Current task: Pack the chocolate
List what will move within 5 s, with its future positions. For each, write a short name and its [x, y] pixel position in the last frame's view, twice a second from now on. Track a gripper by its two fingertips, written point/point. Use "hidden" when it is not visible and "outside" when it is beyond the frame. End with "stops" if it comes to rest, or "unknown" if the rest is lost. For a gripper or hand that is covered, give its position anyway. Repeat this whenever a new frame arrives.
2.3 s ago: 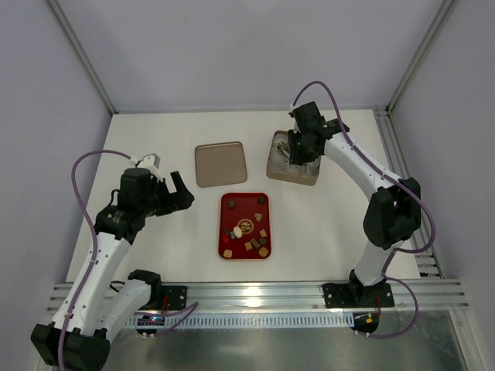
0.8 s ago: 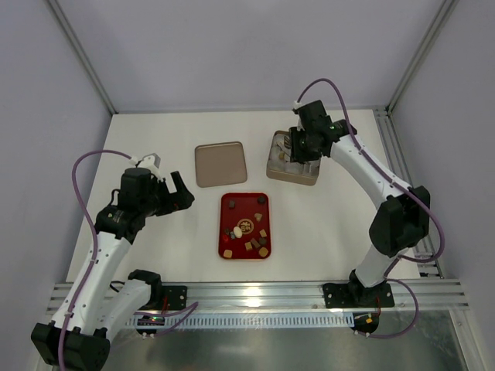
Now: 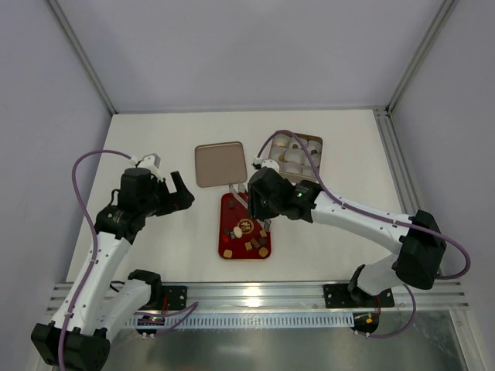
metal tongs: [251, 206] [247, 211] [244, 214] [245, 218] [246, 221] [246, 222] [246, 220] [253, 209] [281, 180] [303, 168] [304, 168]
dark square chocolate: [231, 204] [231, 204] [231, 204] [232, 204] [233, 203] [234, 202] [233, 201] [239, 190] [269, 160] [294, 151] [295, 154]
robot's right gripper: [248, 212]/[258, 211] [243, 218]/[253, 217] [241, 221]/[251, 220] [241, 224]/[251, 223] [242, 227]/[251, 225] [243, 229]/[251, 227] [243, 227]/[250, 226] [246, 222]/[252, 221] [286, 181]/[292, 181] [301, 174]/[307, 175] [301, 174]/[308, 175]

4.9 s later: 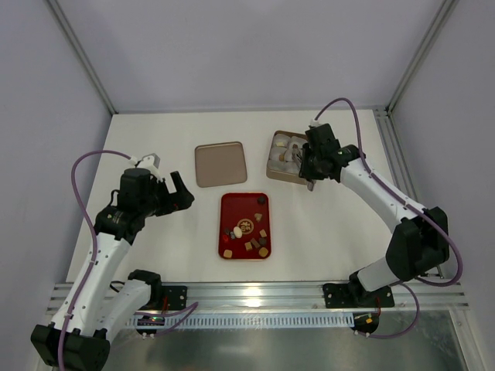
metal tongs: [304, 168] [304, 167] [300, 167] [286, 188] [274, 232] [271, 241] [262, 242] [261, 242] [261, 243] [261, 241] [264, 235]
white oval chocolate: [237, 232] [237, 232] [237, 232] [237, 232] [237, 232] [237, 232] [237, 231] [238, 229] [239, 227] [239, 226] [244, 222]
robot's right gripper: [301, 174]/[307, 175] [300, 175]/[309, 176] [300, 170]/[310, 171] [279, 203]/[288, 200] [272, 241]/[281, 237] [269, 249]/[278, 244] [263, 249]/[272, 244] [261, 250]/[270, 244] [261, 250]/[269, 244] [261, 248]/[268, 243] [264, 241]/[271, 238]

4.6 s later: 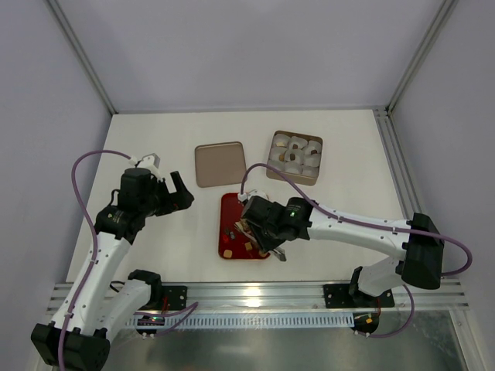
metal tongs: [261, 241] [265, 234] [270, 221] [289, 193] [312, 171] [316, 169] [316, 169] [316, 168] [289, 192] [254, 228] [249, 244]
white oval chocolate: [239, 226] [245, 220] [251, 207] [274, 177] [303, 154] [310, 155] stops
robot's right gripper: [261, 247]/[268, 243] [265, 240]/[271, 237] [267, 230]/[273, 227] [287, 196]/[294, 195] [312, 177]/[319, 177] [315, 175]/[322, 175] [315, 174]/[324, 175] [314, 174]/[323, 175] [288, 189]/[296, 188] [254, 238]/[261, 233] [250, 254]/[257, 249]

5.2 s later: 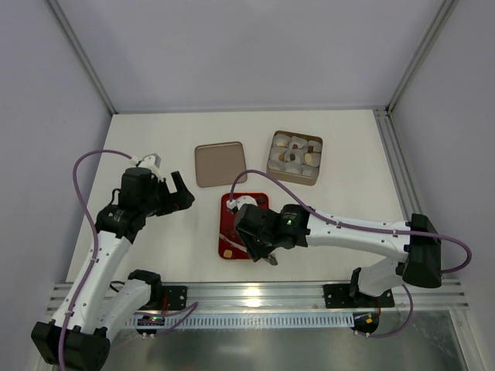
metal tongs: [248, 246] [248, 248] [248, 248] [250, 244] [253, 242] [262, 231] [280, 197] [288, 184] [293, 174] stops
red wrapped chocolate: [225, 238] [225, 236] [225, 233] [228, 230] [232, 229] [242, 219] [263, 182] [272, 170] [278, 162] stops
robot's right gripper: [250, 255]/[257, 250] [249, 258]/[256, 252] [249, 256]/[257, 251] [250, 251]/[256, 247] [254, 251]/[260, 247] [261, 236]/[267, 233] [280, 202]/[286, 201] [297, 178]/[304, 178] [292, 179]/[298, 178] stops

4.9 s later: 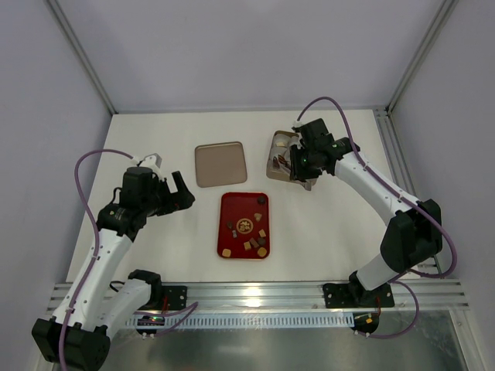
metal tongs: [292, 173] [292, 173] [292, 173] [292, 172] [316, 158] [347, 154] [361, 158] [357, 165] stops
robot's left gripper: [168, 204]/[193, 197] [168, 204]/[193, 197] [168, 204]/[193, 197] [168, 204]/[193, 197] [168, 203]/[193, 197] [169, 203]/[194, 197] [170, 203]/[194, 197] [171, 203]/[195, 197] [171, 204]/[196, 198] [172, 196]/[196, 187] [191, 163]/[205, 159]
robot's right gripper: [291, 178]/[298, 178] [291, 178]/[298, 178] [291, 178]/[298, 178] [290, 178]/[299, 177] [305, 165]/[314, 165] [357, 158]/[365, 162] [354, 163]/[362, 167] [343, 174]/[356, 181] [339, 175]/[356, 185] [337, 155]/[357, 166] [286, 148]/[306, 151]

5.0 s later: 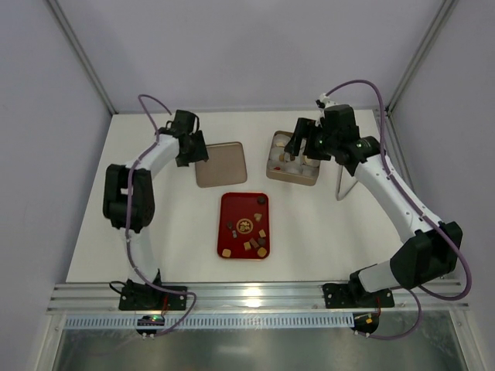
tan tin lid: [220, 164] [221, 164] [222, 164] [225, 169] [220, 167] [221, 165] [223, 162] [223, 157] [233, 148] [247, 140] [250, 137]
robot's left gripper: [190, 164]/[205, 160] [193, 161]/[202, 160] [198, 165]/[198, 165] [199, 168]/[199, 168] [195, 165]/[195, 165] [195, 165]/[195, 165] [197, 161]/[197, 161] [196, 164]/[197, 163] [192, 147]/[209, 144] [239, 162]/[255, 177] [244, 158]/[254, 174]
robot's right gripper: [287, 148]/[307, 151] [277, 155]/[296, 157] [273, 158]/[292, 159] [260, 153]/[277, 154] [241, 152]/[256, 152] [237, 163]/[253, 164] [229, 159]/[244, 162] [233, 159]/[234, 159] [244, 147]/[245, 148] [259, 145]/[260, 146] [264, 140]/[265, 141]

